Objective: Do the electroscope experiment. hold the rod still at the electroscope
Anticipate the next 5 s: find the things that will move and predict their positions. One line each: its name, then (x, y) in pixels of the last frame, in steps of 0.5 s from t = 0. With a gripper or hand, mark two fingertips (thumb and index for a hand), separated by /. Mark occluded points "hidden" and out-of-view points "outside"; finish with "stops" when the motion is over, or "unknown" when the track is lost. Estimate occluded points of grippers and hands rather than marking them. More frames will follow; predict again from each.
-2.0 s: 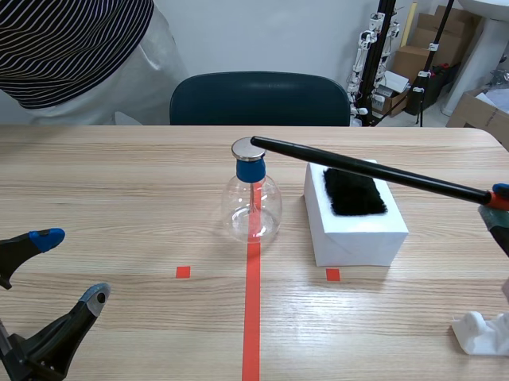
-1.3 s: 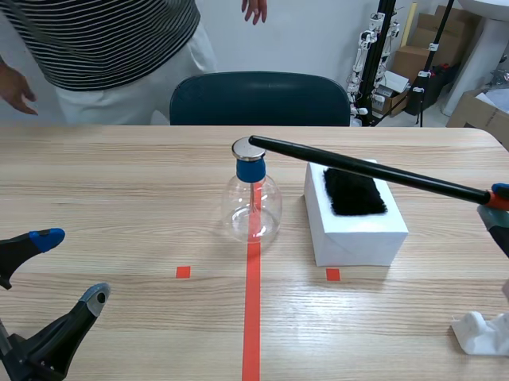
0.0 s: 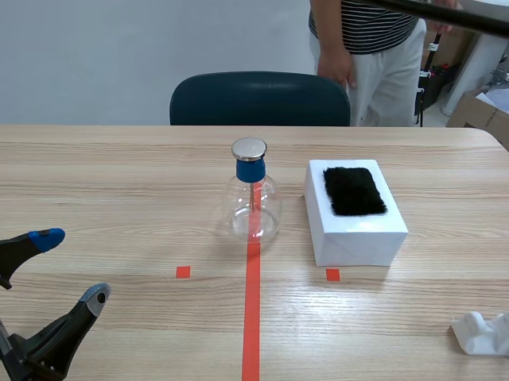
black rod with red band: (471, 21) (476, 44) (387, 64) (363, 89) (352, 103) stops
hand on the left: (354, 87)/(344, 94) (375, 48)/(367, 55) (383, 58)/(376, 60) (426, 78)/(413, 82) outside outside outside (387, 64)/(382, 75) outside (440, 40)/(430, 44) (357, 43)/(350, 50)
robot's right gripper: outside outside (473, 57)/(477, 46) (440, 73)/(441, 63) (430, 83)/(430, 74) stops

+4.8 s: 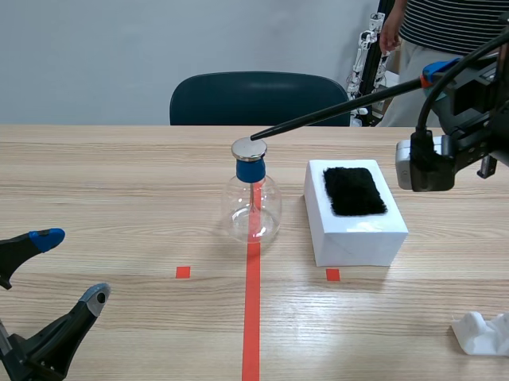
black rod with red band: (351, 105) (351, 105) (366, 91) (381, 77) (425, 47) (482, 68) (436, 136) (379, 190) (333, 234) (312, 254) (309, 262)
hand on the left: (395, 48)/(385, 55) (299, 37)/(297, 42) (209, 53)/(209, 58) (119, 68)/(122, 74) (42, 92)/(44, 97) outside outside outside outside outside outside
hand on the right: outside (361, 79)/(357, 94) (301, 73)/(299, 85) (242, 67)/(241, 77) (201, 71)/(206, 76) (145, 83)/(151, 89) (99, 101)/(105, 108) (58, 107)/(64, 114) (25, 109)/(32, 116) outside outside
robot's right gripper: (428, 83)/(428, 75) (428, 83)/(428, 75) (428, 83)/(428, 75) (447, 69)/(448, 60) outside outside outside outside (475, 249)/(485, 237) (463, 257)/(472, 245) (456, 263)/(464, 251)

